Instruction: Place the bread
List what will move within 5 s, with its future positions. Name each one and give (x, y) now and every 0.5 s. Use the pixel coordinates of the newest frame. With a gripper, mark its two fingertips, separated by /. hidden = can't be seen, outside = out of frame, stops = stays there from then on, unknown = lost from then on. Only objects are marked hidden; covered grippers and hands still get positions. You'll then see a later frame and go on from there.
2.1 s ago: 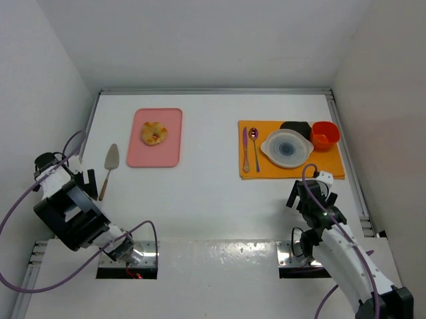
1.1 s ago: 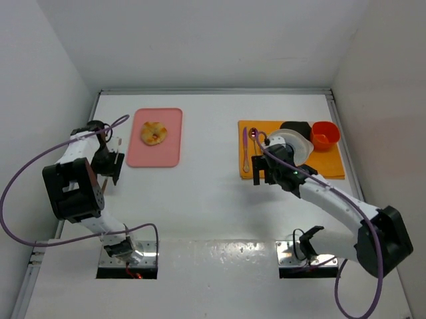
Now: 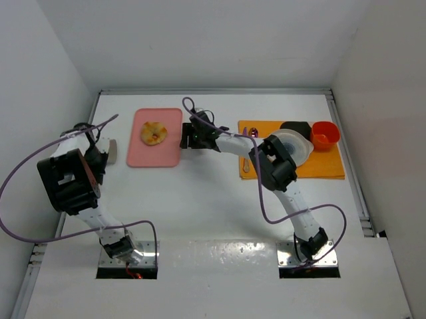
bagel bread: (153, 134) (151, 135) (155, 142) (165, 152) (169, 158) (166, 159) (166, 159) (168, 158) (166, 156) (163, 151) (162, 148)
metal spatula with wooden handle: (108, 165) (121, 133) (128, 139) (142, 151) (148, 158) (145, 163) (145, 164) (146, 164) (145, 164) (144, 161) (145, 158)
robot's left gripper: (98, 182)/(100, 183) (100, 139)/(102, 140) (103, 144)/(105, 147) (115, 158)/(116, 160) (131, 165)/(132, 168) (126, 170)/(127, 172) (128, 171)/(129, 173) (132, 173)/(133, 175) (132, 172)/(133, 173) (131, 170)/(132, 172) (130, 168)/(132, 170)
robot's right gripper: (182, 144)/(194, 144) (178, 144)/(179, 144) (181, 144)/(181, 144) (181, 145)/(181, 145) (185, 146)/(185, 146) (185, 148)/(185, 148) (185, 148)/(185, 148) (185, 148)/(185, 148) (183, 148)/(183, 148) (180, 147)/(180, 147) (177, 144)/(180, 144)

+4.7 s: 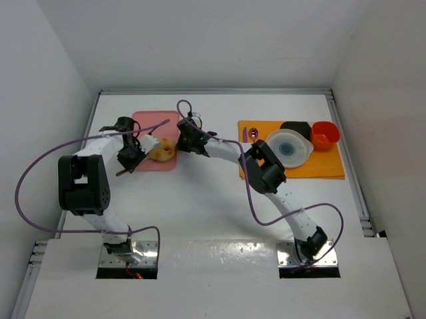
bagel bread: (162, 150) (163, 147) (162, 139) (164, 138) (166, 141) (167, 141) (167, 131) (179, 119) (242, 119) (275, 134) (285, 147)
metal spatula with wooden handle: (143, 159) (146, 157) (148, 146) (149, 147) (150, 153) (151, 154) (152, 146) (165, 131) (225, 127) (256, 139) (266, 146)
robot's left gripper: (130, 169)/(131, 171) (132, 166)/(134, 168) (135, 155)/(137, 157) (137, 155)/(139, 157) (140, 164)/(142, 166) (141, 166)/(143, 167) (143, 162)/(144, 163) (150, 142)/(152, 143) (211, 131)/(212, 133) (246, 153)/(247, 155) (248, 153)/(249, 155)
robot's right gripper: (179, 145)/(179, 145) (179, 141)/(186, 143) (199, 128)/(208, 130) (214, 128)/(223, 130) (217, 131)/(226, 134) (219, 133)/(227, 136) (219, 133)/(228, 136) (236, 128)/(244, 131) (302, 166)/(312, 170) (304, 190)/(313, 196) (302, 191)/(312, 197)

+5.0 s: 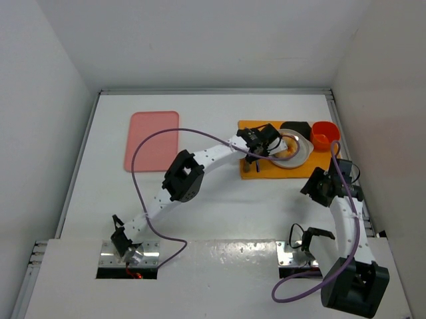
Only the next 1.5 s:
metal spatula with wooden handle: (266, 148) (267, 131) (243, 114) (139, 135)
robot's left gripper: (248, 153)/(249, 155) (246, 134)/(246, 136) (228, 112)/(228, 114) (103, 129)/(106, 130)
robot's right gripper: (302, 191)/(312, 197) (300, 189)/(309, 195) (297, 188)/(305, 194) (295, 187)/(302, 193)

